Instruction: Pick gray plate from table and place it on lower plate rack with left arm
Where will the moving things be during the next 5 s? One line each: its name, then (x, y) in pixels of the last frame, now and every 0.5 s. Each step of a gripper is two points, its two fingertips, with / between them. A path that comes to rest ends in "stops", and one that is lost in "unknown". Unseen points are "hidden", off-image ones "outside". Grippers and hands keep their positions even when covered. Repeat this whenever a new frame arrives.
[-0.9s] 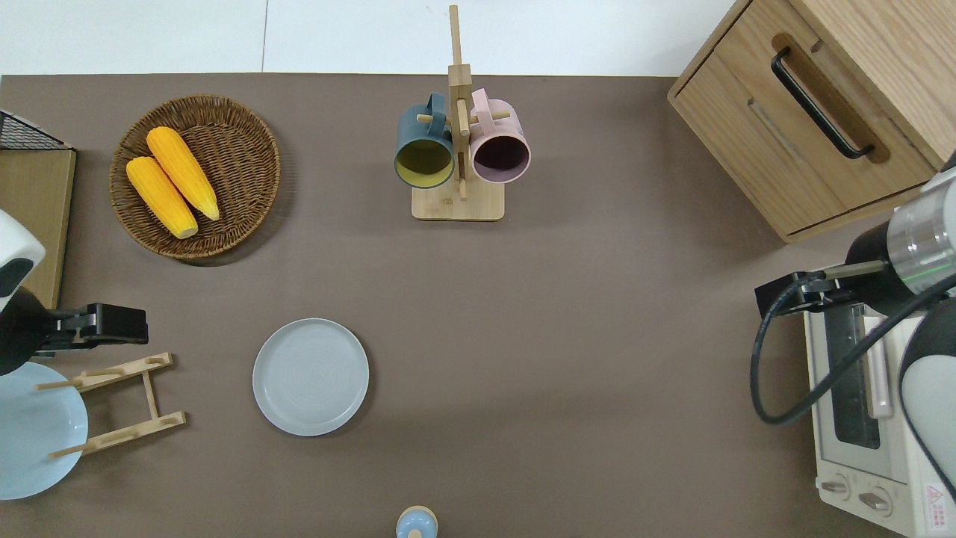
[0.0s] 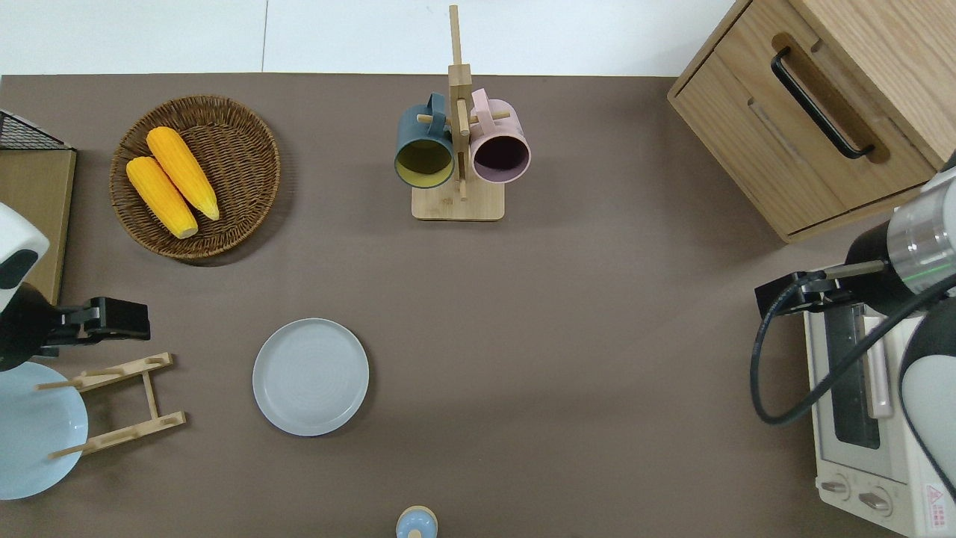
gray plate: (311, 377) (311, 377) (311, 377) (311, 377) (311, 377) (311, 377) (311, 377) (311, 376) (308, 357) (281, 353) (214, 367)
left gripper: (146, 309)/(148, 336) (158, 309)/(159, 336) (194, 320)/(195, 344) (245, 338)/(245, 356) (276, 350)/(275, 366) (286, 355)/(284, 371) (283, 352)/(281, 365) (280, 351)/(279, 362) (273, 340)/(273, 350) (243, 335)/(243, 345) (172, 347)/(172, 358)

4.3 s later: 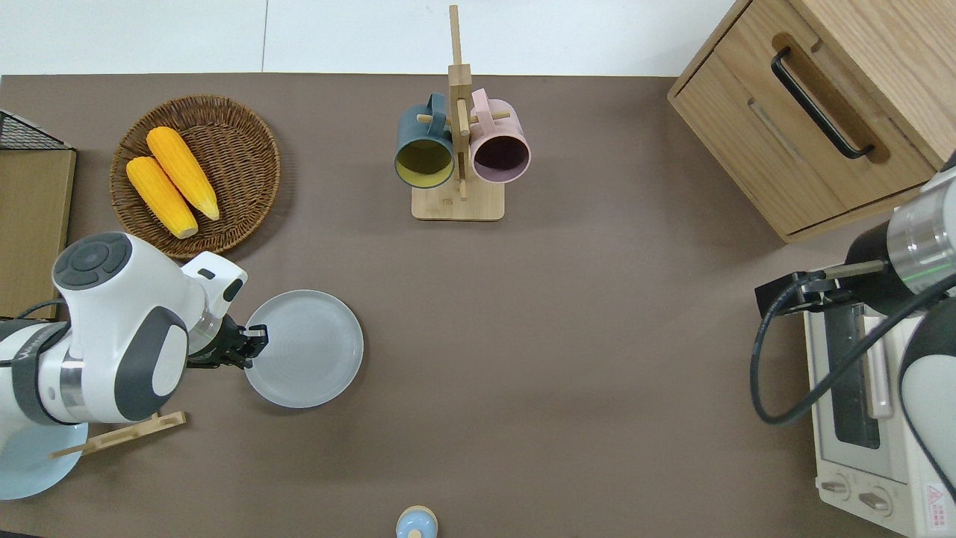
gray plate: (303, 348) (236, 362) (169, 377) (106, 390) (99, 395) (92, 400) (104, 402) stops
left gripper: (266, 330)/(266, 341) (196, 343)/(196, 353) (125, 356)/(125, 366) (59, 368)/(59, 379) (46, 377)/(45, 389) (34, 386)/(31, 400) (35, 378)/(33, 397) (150, 328)/(153, 351) (222, 292)/(230, 319) (242, 279)/(247, 303) (179, 275)/(181, 300)

